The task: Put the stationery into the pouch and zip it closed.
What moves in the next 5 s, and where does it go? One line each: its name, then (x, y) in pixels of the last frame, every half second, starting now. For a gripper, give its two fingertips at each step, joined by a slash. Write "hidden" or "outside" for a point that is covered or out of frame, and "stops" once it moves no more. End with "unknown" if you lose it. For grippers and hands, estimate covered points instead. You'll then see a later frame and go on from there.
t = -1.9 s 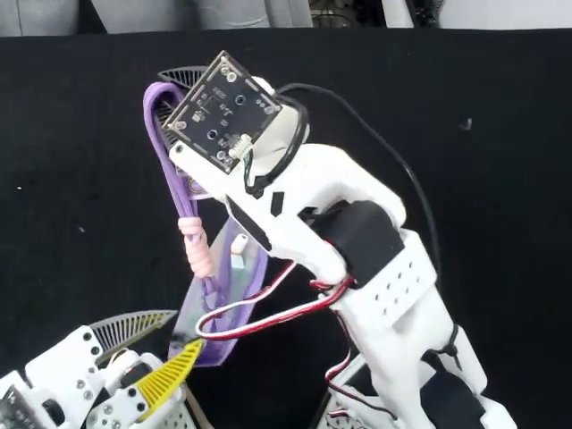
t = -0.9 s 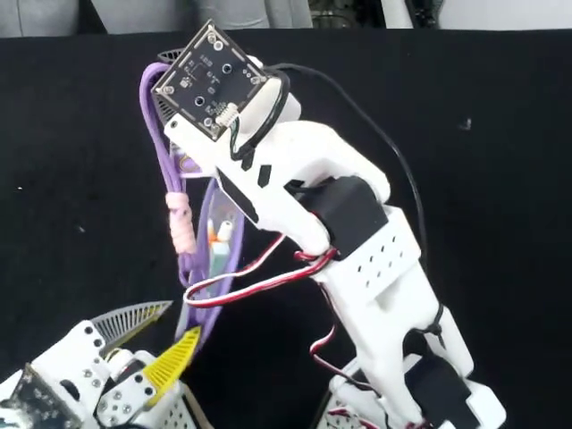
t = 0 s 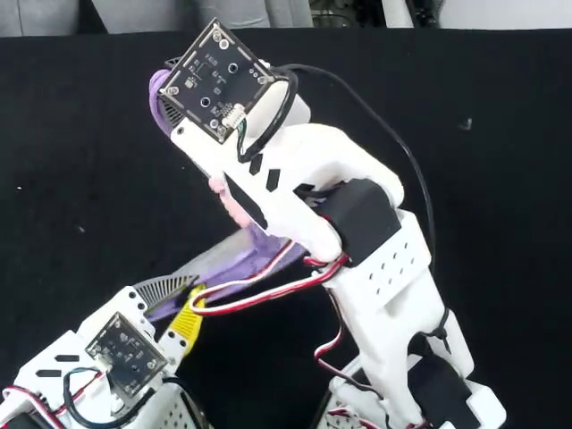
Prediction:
clear pouch with purple trim: (234, 265) (237, 248) (249, 230) (261, 213) (237, 198) (210, 192) (217, 204) (220, 206) hidden hidden (164, 134)
green and white glue stick: hidden hidden hidden (248, 215) (234, 214) (221, 210) (239, 215) (231, 216) hidden hidden (166, 165)
marker with orange cap: hidden hidden hidden (230, 223) (219, 222) (207, 222) (224, 217) (217, 224) hidden hidden hidden
left gripper: (198, 276)/(205, 285) (197, 273)/(203, 282) (185, 271)/(201, 283) (174, 268)/(198, 283) (181, 248)/(222, 272) (189, 226)/(242, 259) (177, 212)/(228, 242) (182, 179)/(221, 200) (203, 156)/(227, 171) (223, 134)/(232, 141) (148, 160)/(160, 166)
right gripper: (160, 72)/(165, 62) (282, 9)/(290, 2) (290, 8)/(298, 2) (299, 7)/(307, 2) (253, 28)/(261, 21) (208, 56)/(214, 47) (210, 59)/(216, 50) (210, 59)/(216, 50) (210, 59)/(216, 50) (209, 58)/(215, 49) (267, 10)/(275, 3)

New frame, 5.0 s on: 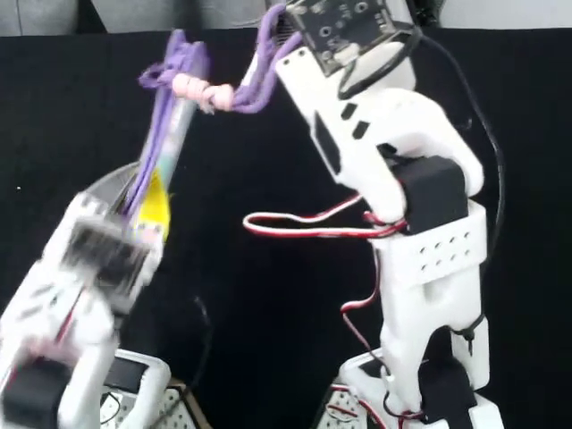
clear pouch with purple trim: (164, 134) (133, 175) (138, 189) (144, 203) (150, 215) (159, 215) (168, 215) (207, 198) (281, 162) (269, 171) (213, 248)
green and white glue stick: (166, 165) (147, 209) (149, 239) (151, 268) (154, 296) (160, 297) (166, 297) (198, 269) (259, 207) (257, 206) hidden
marker with orange cap: hidden (143, 211) (148, 227) (152, 242) (157, 256) (164, 256) (171, 256) (213, 238) (293, 198) (291, 204) hidden
left gripper: (143, 162)/(156, 168) (105, 210)/(122, 211) (102, 224)/(121, 225) (99, 238)/(119, 238) (96, 251)/(118, 251) (103, 243)/(126, 246) (111, 236)/(134, 241) (119, 228)/(156, 238) (130, 220)/(195, 239) (131, 220)/(200, 240) (134, 223)/(201, 243)
right gripper: (271, 7)/(279, 0) (309, 3)/(318, 0) outside outside outside outside outside outside outside outside (279, 73)/(289, 63)

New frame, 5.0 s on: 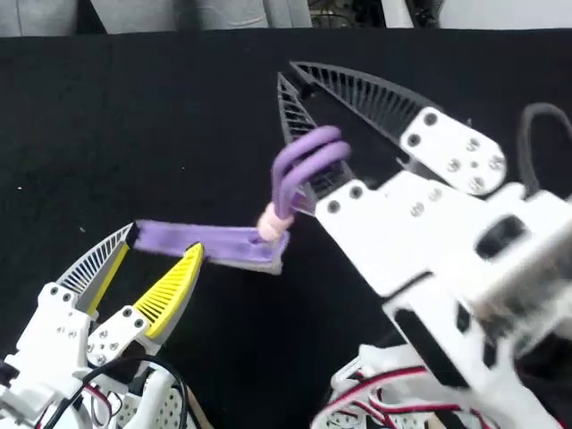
clear pouch with purple trim: (211, 244) (238, 303) (239, 301) (245, 296) (272, 276) (280, 265) (271, 237) (266, 229) (261, 235) (251, 229) (241, 223)
left gripper: (133, 223)/(201, 242) (139, 231)/(206, 259) (145, 233)/(202, 279) (184, 234)/(222, 295) (210, 254)/(254, 328) (278, 298)/(307, 372) (301, 278)/(329, 341) (262, 261)/(302, 318) (232, 266)/(272, 314) (228, 245)/(261, 276) (223, 223)/(249, 238)
right gripper: (279, 72)/(290, 62) (277, 87)/(288, 77) (262, 56)/(272, 47) (251, 32)/(261, 26) (252, 11)/(262, 7) (232, 2)/(242, 0) (216, 2)/(226, 0) (211, 2)/(221, 0) (197, 3)/(206, 0) (171, 7)/(179, 1) (145, 11)/(151, 2)

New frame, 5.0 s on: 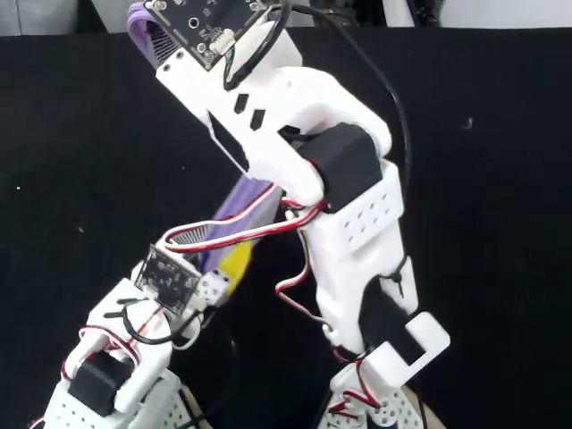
clear pouch with purple trim: (241, 223) (226, 222) (219, 217) (218, 208) (200, 178) (204, 165) (227, 174) (234, 183) (236, 187) stops
green and white glue stick: hidden (227, 231) (225, 227) (222, 222) (205, 214) (193, 205) (191, 199) (196, 202) stops
marker with orange cap: hidden (235, 227) (233, 224) (229, 218) (224, 200) (226, 194) (234, 203) (236, 212) (239, 217) stops
left gripper: (223, 223)/(249, 238) (203, 234)/(226, 241) (191, 234)/(213, 237) (184, 229)/(206, 229) (146, 201)/(197, 199) (95, 188)/(168, 179) (55, 217)/(136, 196) (65, 235)/(142, 214) (75, 245)/(147, 224) (83, 251)/(112, 242) (91, 256)/(100, 255)
right gripper: (145, 11)/(151, 2) outside outside outside outside outside (301, 11)/(311, 4) (302, 49)/(312, 42) (300, 163)/(314, 150) (299, 185)/(315, 171) (341, 178)/(353, 167)

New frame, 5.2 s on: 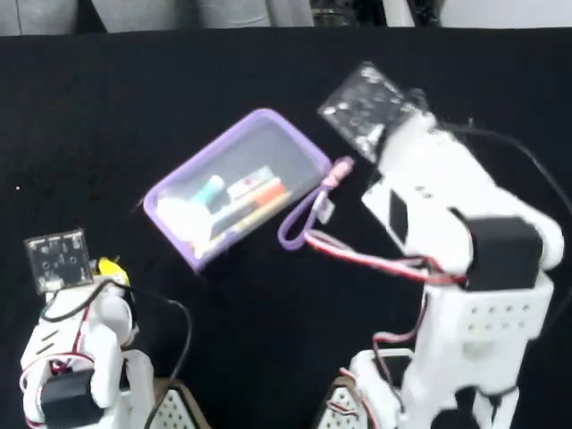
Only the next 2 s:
left gripper: (95, 259)/(103, 258) (112, 268)/(121, 269) (112, 271)/(121, 273) stops
right gripper: (368, 174)/(379, 164) (368, 208)/(378, 202) (367, 249)/(378, 245) (375, 266)/(385, 264) (392, 271)/(402, 271)

